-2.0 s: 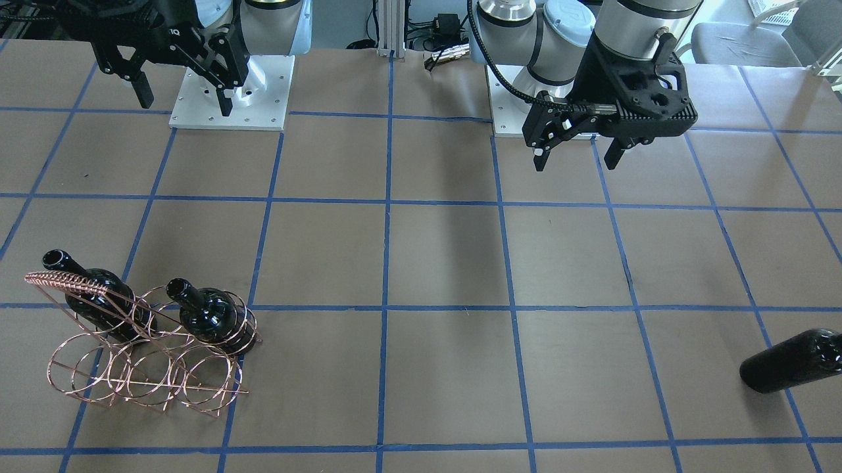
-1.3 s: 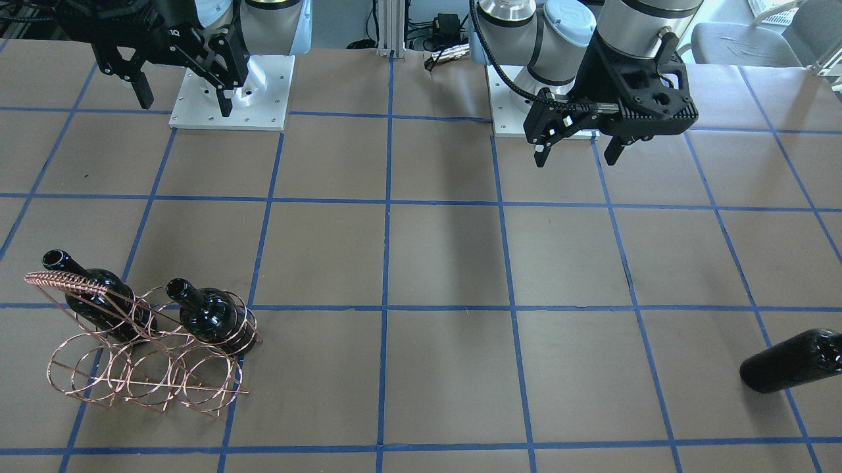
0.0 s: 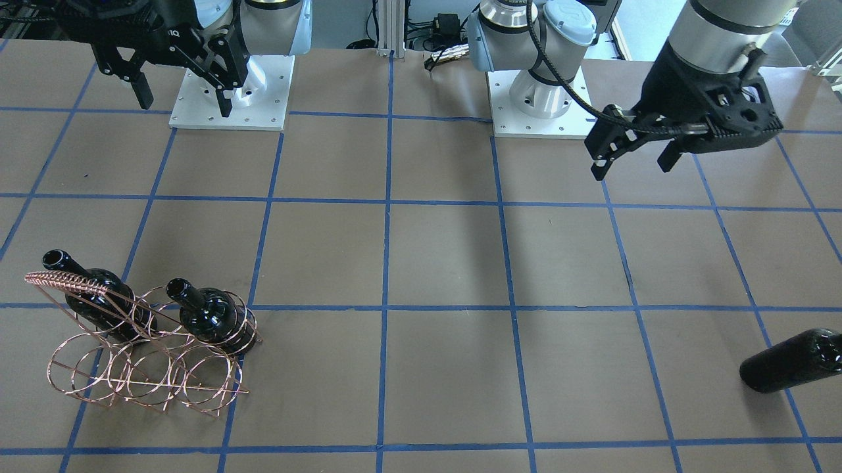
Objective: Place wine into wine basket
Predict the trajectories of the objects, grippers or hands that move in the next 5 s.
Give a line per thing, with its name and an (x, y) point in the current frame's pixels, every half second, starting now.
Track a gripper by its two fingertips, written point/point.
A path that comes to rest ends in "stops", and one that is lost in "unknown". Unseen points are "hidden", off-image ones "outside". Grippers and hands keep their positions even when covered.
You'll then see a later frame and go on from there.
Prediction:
dark wine bottle: (803, 359) (803, 359) (803, 359) (803, 359) (803, 359) (803, 359) (802, 358) (801, 356) (800, 354) (712, 334) (612, 311)
robot's left gripper: (660, 168)/(599, 176) (750, 202)/(697, 210) outside/(804, 242) outside outside outside outside/(838, 343) outside/(840, 346) outside (801, 333)/(780, 333) (659, 304)/(639, 306)

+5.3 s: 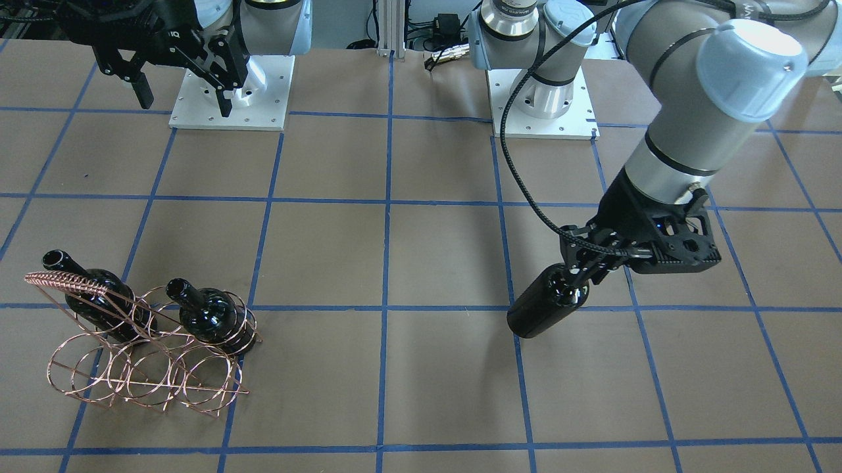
dark wine bottle: (550, 297) (533, 276) (516, 254) (507, 241) (505, 237) (503, 234) stops
robot's left gripper: (594, 279)/(574, 280) (551, 242)/(532, 243) (536, 225)/(518, 227) (533, 223)/(515, 225) (530, 221)/(513, 223) (533, 216)/(509, 218) (585, 201)/(527, 207) (703, 200)/(638, 205) (764, 189)/(697, 194) (777, 189)/(711, 194) (780, 188)/(713, 192)
robot's right gripper: (227, 114)/(154, 106) (227, 114)/(154, 106) (227, 114)/(154, 106) (227, 114)/(154, 105) (227, 114)/(154, 105) (228, 112)/(154, 104) (229, 118)/(154, 112) (235, 131)/(161, 127) (336, 143)/(263, 138) (460, 146)/(394, 140) (525, 154)/(466, 152)

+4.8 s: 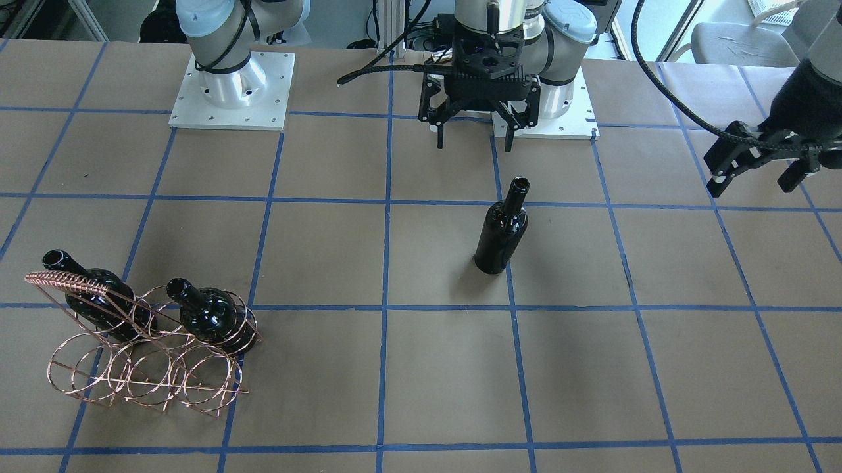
dark wine bottle: (501, 231) (501, 231) (501, 231) (501, 231) (501, 231) (480, 226) (395, 210) (310, 195) (251, 214) (201, 245) (152, 277)
robot's left gripper: (779, 188)/(713, 193) (779, 188)/(712, 192) (776, 189)/(710, 192) (771, 189)/(704, 191) (769, 189)/(703, 191) (771, 189)/(704, 191) (768, 190)/(702, 191) (729, 186)/(661, 188) (662, 173)/(595, 177) (646, 167)/(579, 172) (635, 163)/(568, 167)
robot's right gripper: (501, 149)/(439, 145) (537, 162)/(479, 161) (544, 187)/(489, 186) (540, 198)/(490, 197) (526, 202)/(501, 201) (521, 197)/(502, 196) (460, 182)/(439, 182) (335, 157)/(312, 158) (204, 163)/(178, 167) (129, 182)/(100, 189) (107, 238)/(78, 245)

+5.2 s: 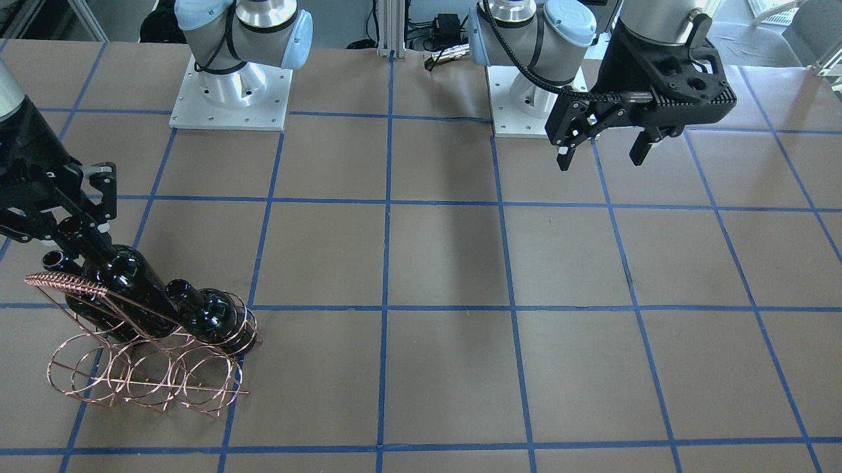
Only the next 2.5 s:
dark wine bottle: (134, 288) (150, 299) stops
robot's right gripper: (106, 244)/(78, 252) (113, 254)/(83, 262) (127, 248)/(56, 268) (134, 203)/(47, 217) (220, 145)/(140, 145) (249, 138)/(173, 133)

